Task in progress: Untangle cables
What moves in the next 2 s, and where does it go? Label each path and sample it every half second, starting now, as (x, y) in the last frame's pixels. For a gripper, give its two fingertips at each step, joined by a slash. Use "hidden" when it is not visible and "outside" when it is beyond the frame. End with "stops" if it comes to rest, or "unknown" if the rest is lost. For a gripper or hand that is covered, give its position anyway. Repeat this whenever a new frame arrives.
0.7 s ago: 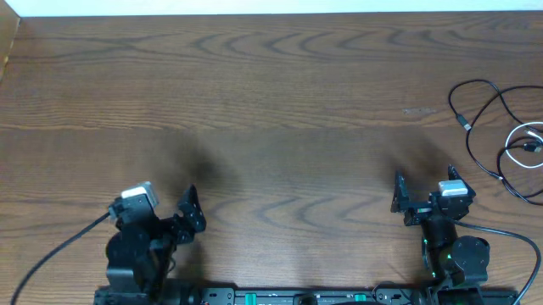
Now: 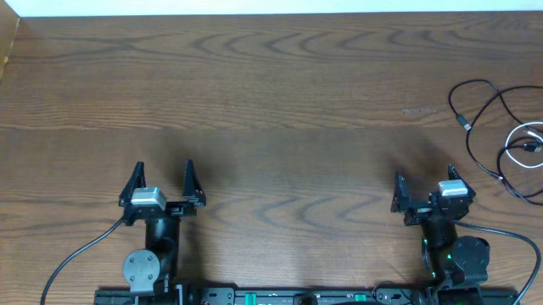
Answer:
robot's left gripper: (143, 163)/(188, 161) (152, 172)/(196, 172) stops

